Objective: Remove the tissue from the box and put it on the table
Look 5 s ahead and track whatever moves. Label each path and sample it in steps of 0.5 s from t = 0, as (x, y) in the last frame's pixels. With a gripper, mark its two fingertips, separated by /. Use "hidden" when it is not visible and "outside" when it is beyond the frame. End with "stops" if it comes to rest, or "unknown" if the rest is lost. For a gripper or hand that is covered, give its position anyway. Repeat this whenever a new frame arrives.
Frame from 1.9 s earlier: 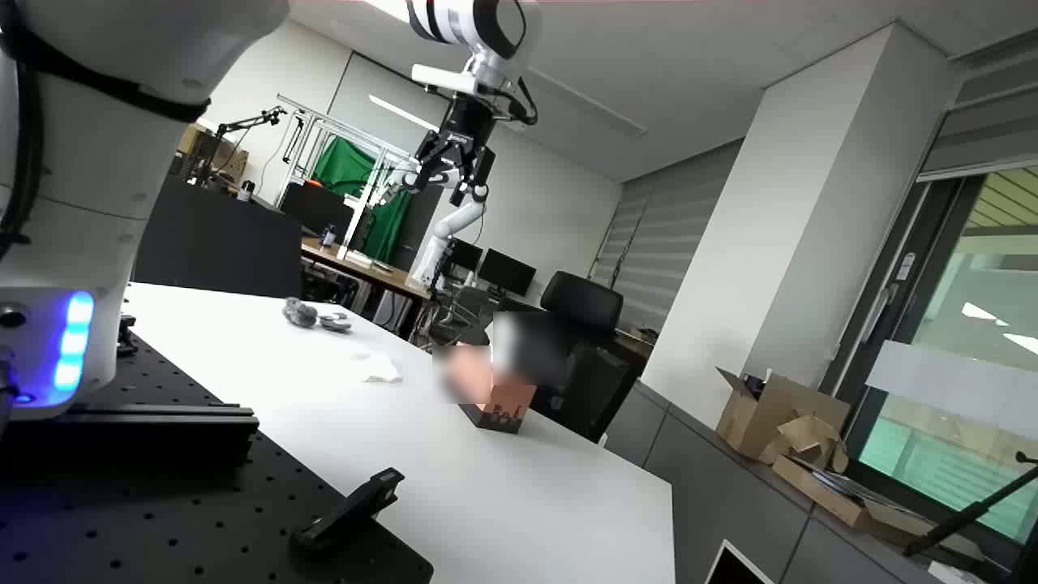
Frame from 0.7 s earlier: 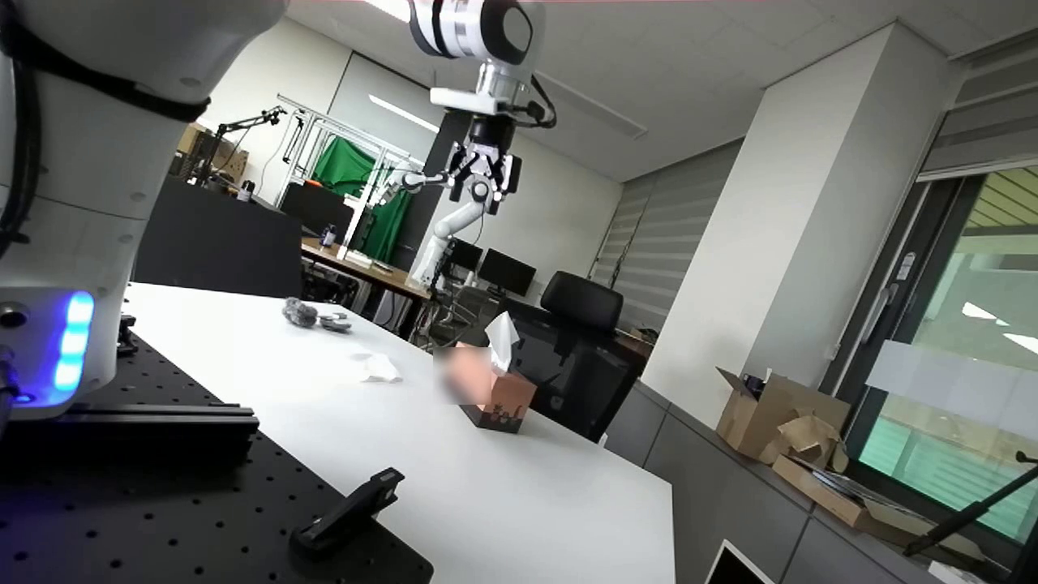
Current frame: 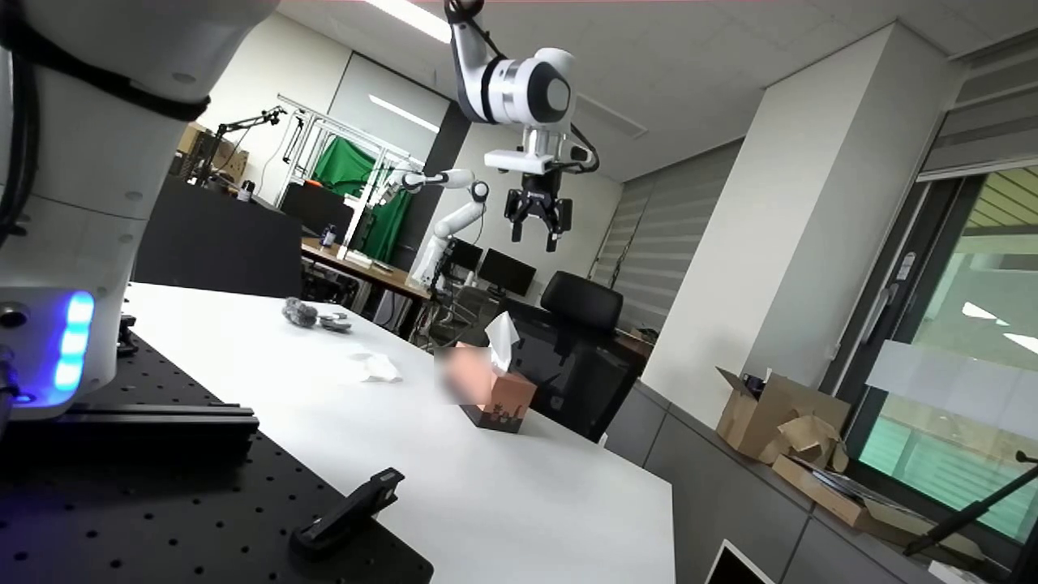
gripper: (550, 249)/(518, 241) (550, 253)/(518, 245) (550, 253)/(518, 244) (548, 262)/(515, 253) (526, 297)/(494, 286) (515, 316)/(485, 306) (503, 328)/(476, 319) (495, 331)/(482, 327) (494, 328)/(494, 328) (502, 314)/(502, 314) (510, 283)/(510, 283)

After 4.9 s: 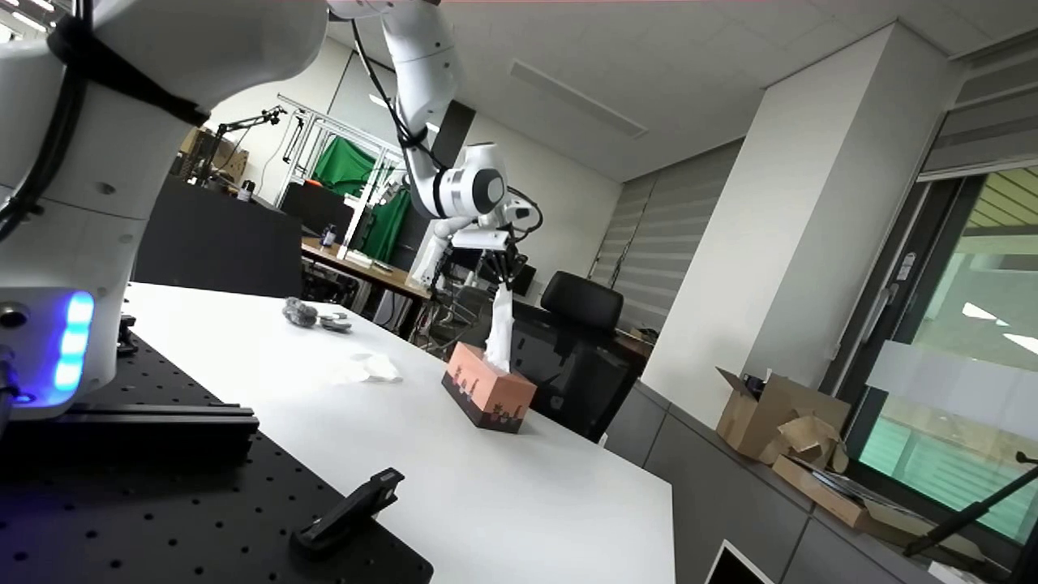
white tissue: (500, 329) (484, 299) (439, 279) (395, 263) (384, 283) (383, 296) (356, 290) (329, 283) (316, 280) (321, 281) (308, 276)
gripper: (510, 287)/(509, 287) (504, 256)/(503, 256) (460, 231)/(460, 231) (428, 229)/(427, 228) (422, 242)/(421, 241) (409, 242)/(409, 242) (382, 242)/(381, 241) (357, 235)/(357, 235) (356, 233)/(355, 233) (356, 233)/(355, 233) (335, 234)/(335, 234)

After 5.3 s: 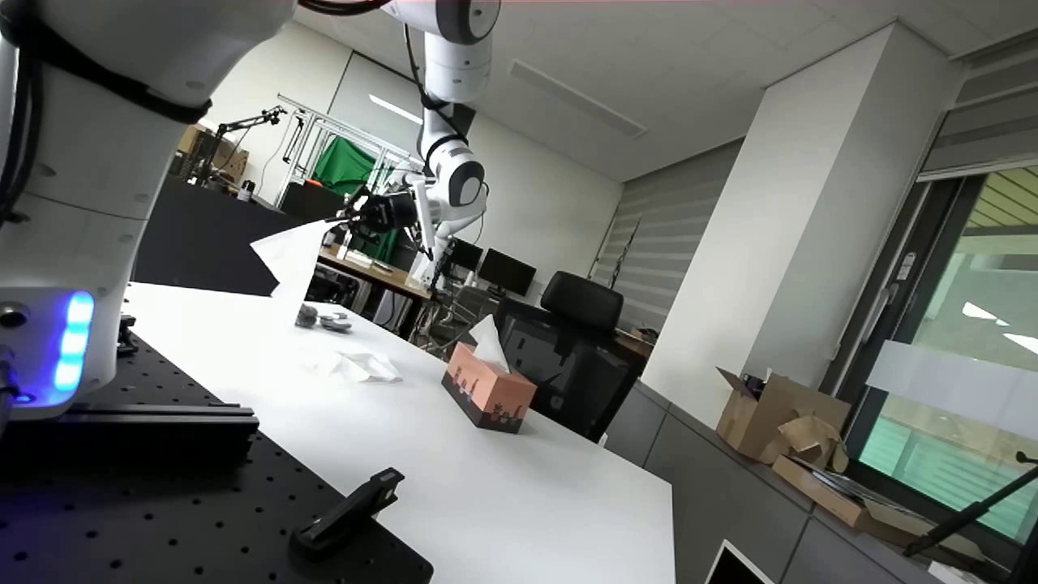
white tissue: (289, 264) (287, 289) (311, 334) (319, 344) (335, 342) (352, 339) (353, 339) (359, 343) (372, 354) (376, 377) (375, 386)
gripper: (328, 225)/(328, 225) (329, 249)/(329, 248) (315, 302)/(315, 302) (335, 323)/(334, 323) (358, 329)/(358, 329) (387, 333)/(383, 332) (405, 337)/(384, 329) (430, 338)/(396, 329) (464, 329)/(431, 331) (450, 322)/(415, 319) (431, 305)/(397, 296)

